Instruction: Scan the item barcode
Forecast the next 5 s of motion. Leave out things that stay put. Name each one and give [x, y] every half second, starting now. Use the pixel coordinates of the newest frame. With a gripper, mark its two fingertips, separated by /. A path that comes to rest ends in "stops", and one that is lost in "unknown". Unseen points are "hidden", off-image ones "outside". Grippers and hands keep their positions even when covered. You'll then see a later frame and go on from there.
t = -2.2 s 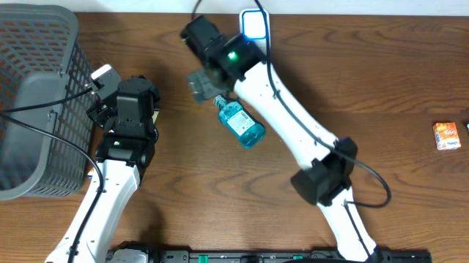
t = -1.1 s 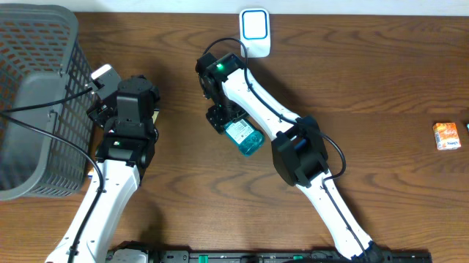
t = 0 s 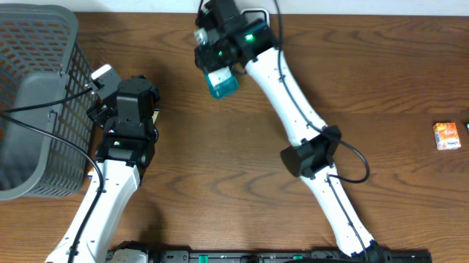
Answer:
blue mouthwash bottle: [215, 70] [234, 32] [245, 28] [255, 32] [284, 35] [313, 27] [302, 12] [328, 20] [430, 78] [440, 103] [432, 118]
small orange packet: [446, 136] [446, 136] [446, 136] [446, 136] [446, 136] [446, 136] [446, 136] [446, 136] hidden [448, 141] [457, 158]
robot's right gripper: [202, 57]/[220, 50] [234, 7]/[243, 0] [238, 23]/[242, 17] [252, 19]/[253, 10] [295, 19]/[293, 14] [322, 3]/[319, 2] outside [330, 4]/[352, 15] [459, 53]/outside [438, 94]/[456, 106] [464, 78]/outside

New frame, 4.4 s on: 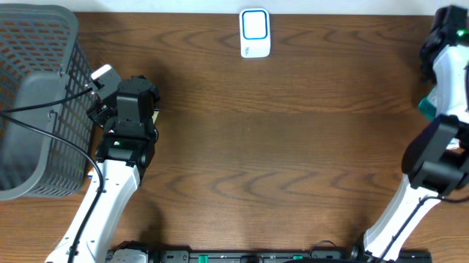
blue mouthwash bottle: [442, 99] [434, 114] [428, 126] stops
pale yellow snack bag: [126, 140] [126, 140] [126, 140] [126, 140] [126, 140] [127, 139] [129, 135] [148, 130] [197, 132] [265, 139] [263, 140]
small orange packet: [446, 136] [454, 153] [461, 167] hidden [461, 167] stops
robot's left gripper: [99, 101]/[133, 79] [99, 101]/[133, 79] [99, 101]/[133, 79] [99, 101]/[133, 79] [105, 102]/[140, 83] [97, 120]/[134, 112] [110, 143]/[143, 137] [139, 122]/[141, 121] [209, 122]/[211, 122] [244, 132]/[273, 144] [183, 101]/[222, 104]
robot's right gripper: [446, 81]/[465, 94] [453, 95]/outside [440, 44]/outside [320, 59]/[356, 78] [305, 97]/[338, 114] [302, 111]/[333, 128] [301, 126]/[331, 142] [301, 126]/[330, 142] [312, 132]/[340, 150] [333, 132]/[359, 157] [289, 113]/[318, 114]

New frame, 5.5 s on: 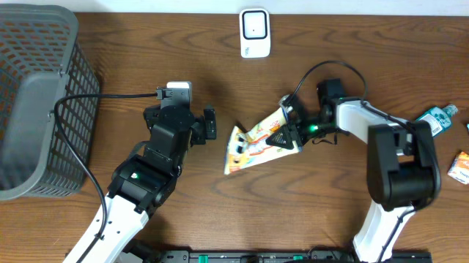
pale yellow snack bag: [262, 142] [263, 130] [272, 123] [286, 122] [278, 110] [245, 85] [238, 58] [231, 31] [229, 10] [244, 8] [256, 6]
robot's right gripper: [268, 142]/[276, 137] [269, 137]/[269, 137] [289, 123]/[289, 123] [299, 123]/[299, 123] [298, 110]/[298, 110] [246, 89]/[246, 89] [252, 27]/[252, 27] [241, 27]/[241, 27] [244, 18]/[244, 18] outside outside

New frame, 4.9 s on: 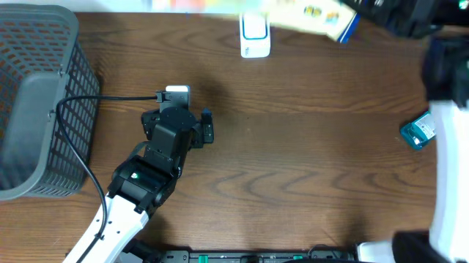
pale yellow snack bag: [256, 6] hidden [451, 130] [442, 163] [438, 174] stops
robot's right gripper: outside [464, 52]/[464, 52] [458, 102]/outside [451, 57]/outside [453, 119]/outside [446, 163]/outside [394, 149]/[445, 157] [368, 141]/[412, 145] [351, 142]/[391, 145] [345, 147]/[383, 151] [345, 147]/[383, 151]

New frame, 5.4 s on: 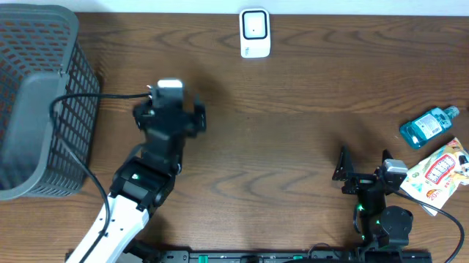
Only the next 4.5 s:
robot's left gripper: [149, 92]/[191, 90] [119, 128]/[158, 123] [98, 145]/[138, 136] [106, 149]/[147, 144] [112, 151]/[152, 149] [114, 151]/[154, 149] [114, 151]/[154, 149] [107, 152]/[147, 148] stops

